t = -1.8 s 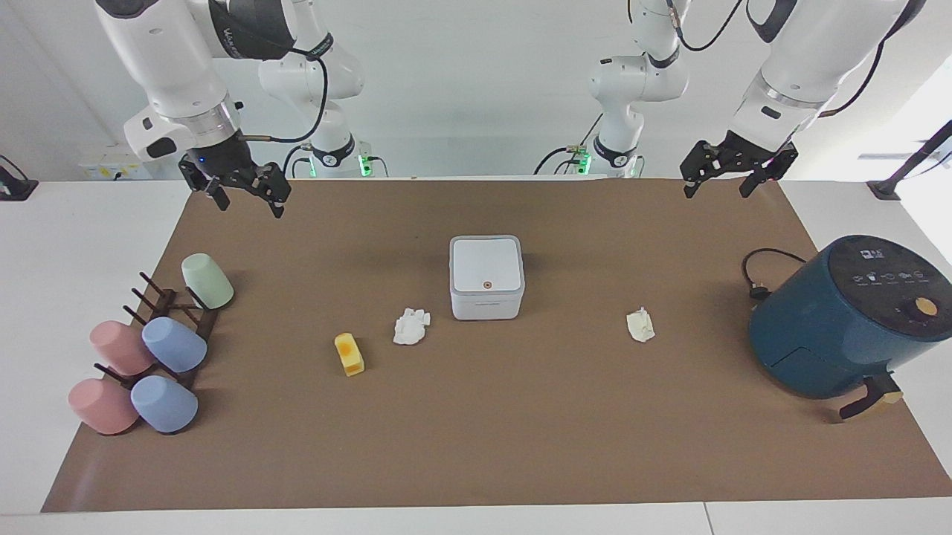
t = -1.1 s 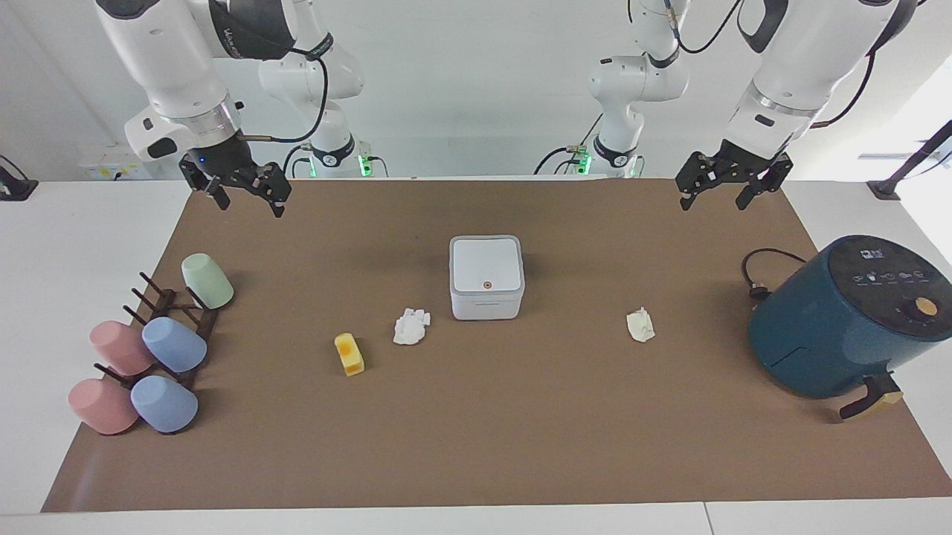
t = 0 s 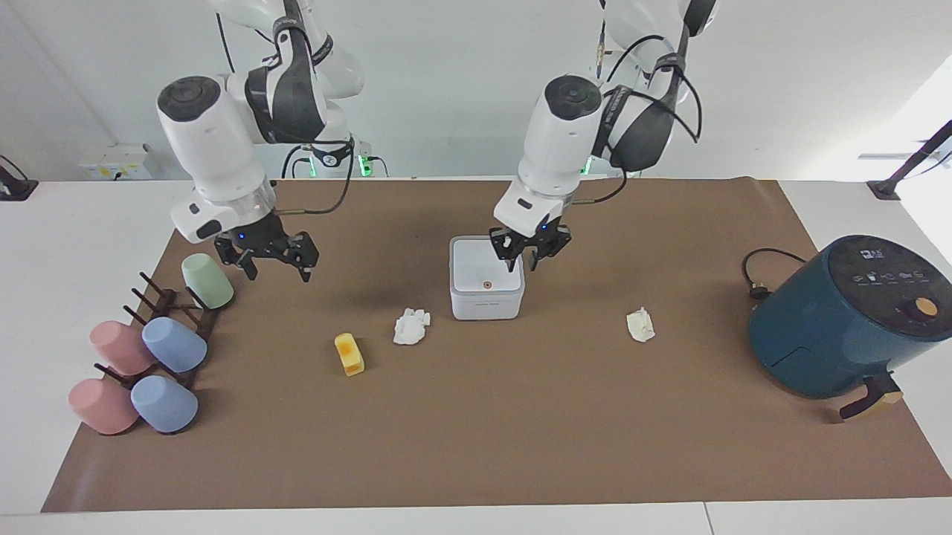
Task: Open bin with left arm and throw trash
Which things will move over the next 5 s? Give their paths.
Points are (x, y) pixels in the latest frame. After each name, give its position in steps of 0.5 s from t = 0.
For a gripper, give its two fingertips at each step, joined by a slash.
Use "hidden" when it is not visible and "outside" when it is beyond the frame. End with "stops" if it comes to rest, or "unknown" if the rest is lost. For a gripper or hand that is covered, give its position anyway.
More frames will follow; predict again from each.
yellow sponge piece: (350, 354) (350, 354) (357, 355) (347, 349) (345, 325) (395, 290) (461, 269) (475, 257) (470, 260) (473, 275) (473, 275)
crumpled cream paper: (640, 325) (640, 325) (640, 325) (640, 325) (640, 325) (640, 325) (640, 325) (640, 325) (639, 326) (632, 320) (592, 295)
robot's left gripper: (509, 270)/(530, 268) (492, 277)/(493, 277) (486, 280)/(487, 280) (486, 281)/(486, 281) (487, 280)/(487, 280) (534, 250)/(535, 250) (625, 273)/(638, 275) (635, 308)/(664, 313) (638, 323)/(649, 325) (647, 324)/(648, 324) (597, 292)/(598, 292)
robot's right gripper: (257, 277)/(306, 279) (297, 328)/(342, 325) (332, 358)/(372, 349) (346, 355)/(354, 354) (333, 315)/(337, 315) (391, 284)/(395, 285) (479, 258)/(483, 258) (478, 253)/(493, 254) (463, 241)/(505, 245) (454, 248)/(498, 251) (377, 304)/(419, 307)

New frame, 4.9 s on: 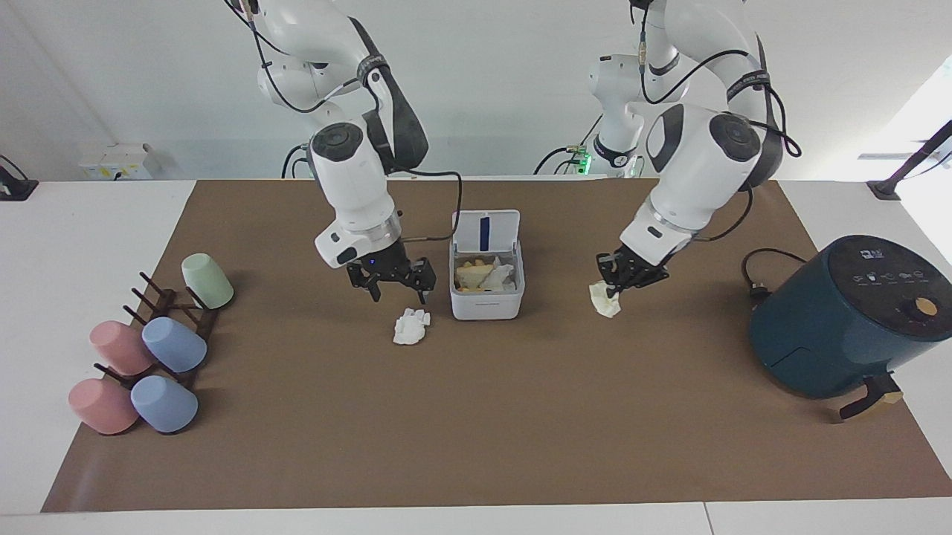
crumpled white tissue: (411, 327) (411, 327) (402, 327) (394, 288) (411, 261) (455, 259) (469, 265) (474, 269) stops
crumpled cream paper: (604, 299) (507, 268) (488, 266) stops
robot's left gripper: (611, 296)/(613, 296) (513, 266)/(514, 266) (492, 263)/(492, 263) (482, 264)/(501, 269) (502, 250)/(546, 259) (681, 236)/(728, 239) (693, 195)/(741, 198) (707, 197)/(758, 197) stops
robot's right gripper: (381, 299)/(424, 301) (386, 325)/(424, 329) (404, 327)/(414, 328) (399, 284)/(400, 284) (406, 261)/(407, 261) (480, 259)/(482, 259) (472, 262)/(474, 262) (463, 253)/(494, 255) (423, 263)/(467, 266) (340, 274)/(386, 278) (280, 255)/(328, 258)

